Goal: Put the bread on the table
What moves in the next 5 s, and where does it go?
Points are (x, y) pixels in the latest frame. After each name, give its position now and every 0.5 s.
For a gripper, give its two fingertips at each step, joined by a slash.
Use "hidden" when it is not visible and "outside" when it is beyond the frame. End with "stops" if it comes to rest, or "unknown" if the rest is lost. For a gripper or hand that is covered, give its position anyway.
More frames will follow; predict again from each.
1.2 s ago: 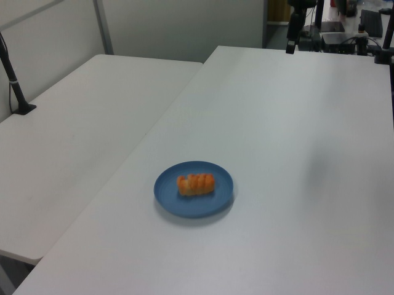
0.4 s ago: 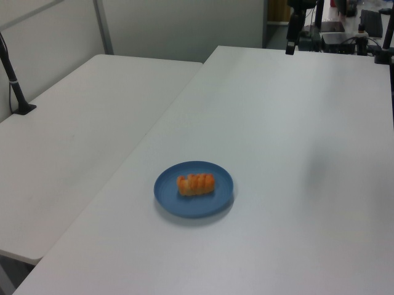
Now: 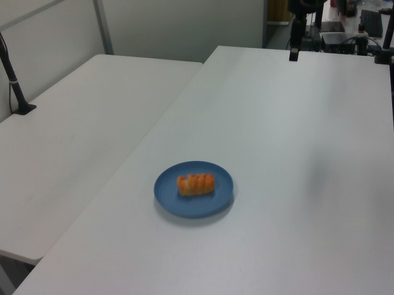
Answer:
golden bread roll: (196, 184) (196, 184) (196, 184) (196, 184) (196, 184) (196, 184) (196, 184) (195, 181) (197, 158) (207, 107) (229, 87)
gripper: (295, 52)/(292, 62) (278, 72)/(280, 83) (238, 88)/(241, 101) (215, 117)/(217, 132) (200, 149)/(201, 167) (195, 166)/(195, 186) (196, 171)/(195, 190) (196, 180)/(195, 189) (190, 158)/(190, 166) (208, 103)/(206, 109) (232, 84)/(228, 89)

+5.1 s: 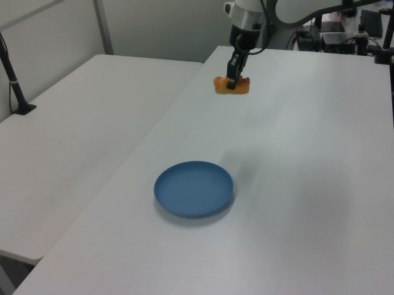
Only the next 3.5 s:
golden bread roll: (231, 85) (233, 94) (230, 108) (230, 114) stops
gripper: (233, 83)/(230, 88) (234, 90)/(231, 95) (232, 108)/(229, 113) (232, 113)/(229, 119) (235, 94)/(227, 107) (273, 51)/(260, 61) (310, 28)/(296, 35) (304, 36)/(294, 44)

